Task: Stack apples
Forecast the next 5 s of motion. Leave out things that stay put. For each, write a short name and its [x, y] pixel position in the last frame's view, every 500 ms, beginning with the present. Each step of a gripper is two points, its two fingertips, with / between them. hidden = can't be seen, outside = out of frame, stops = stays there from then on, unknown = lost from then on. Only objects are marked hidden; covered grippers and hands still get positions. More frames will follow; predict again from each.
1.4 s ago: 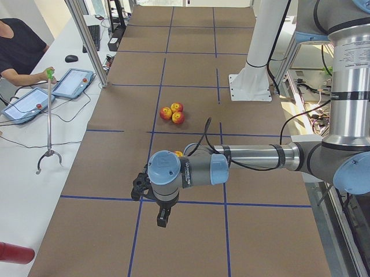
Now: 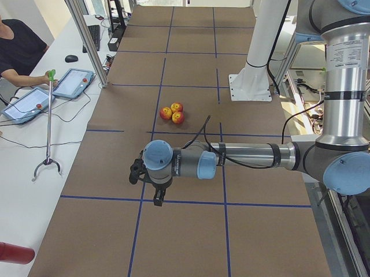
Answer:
red-yellow apple: hidden hidden hidden [177, 158] [177, 158] [177, 157] [177, 140] [172, 110] [173, 108] stops
robot gripper: [158, 205]/[161, 194] [165, 190]/[167, 179] [171, 175]/[173, 164] [175, 166]/[176, 155] [174, 166]/[176, 156] [174, 165]/[176, 155] [174, 147]/[176, 138] [170, 117]/[172, 109] [171, 115]/[173, 107] [172, 113]/[174, 105] [173, 112]/[174, 104]

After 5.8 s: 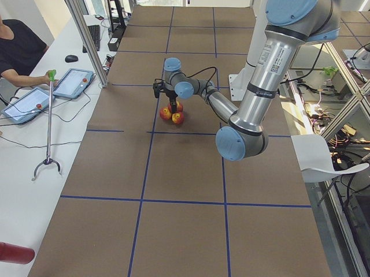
robot gripper: [174, 113]/[175, 104] [166, 109]/[168, 100] [156, 128]/[158, 119] [151, 165]/[154, 154] [153, 219]/[157, 206] [159, 239]/[163, 225] [166, 240]/[169, 226] [166, 237]/[168, 224] [165, 235]/[168, 221] [165, 233]/[168, 219] [165, 231]/[168, 218]

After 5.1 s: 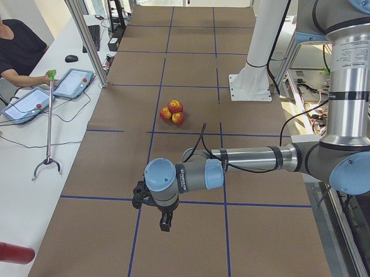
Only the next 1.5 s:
robot gripper: [165, 231]/[168, 218] [163, 229]/[166, 216] [161, 227]/[164, 214] [159, 225]/[162, 212]

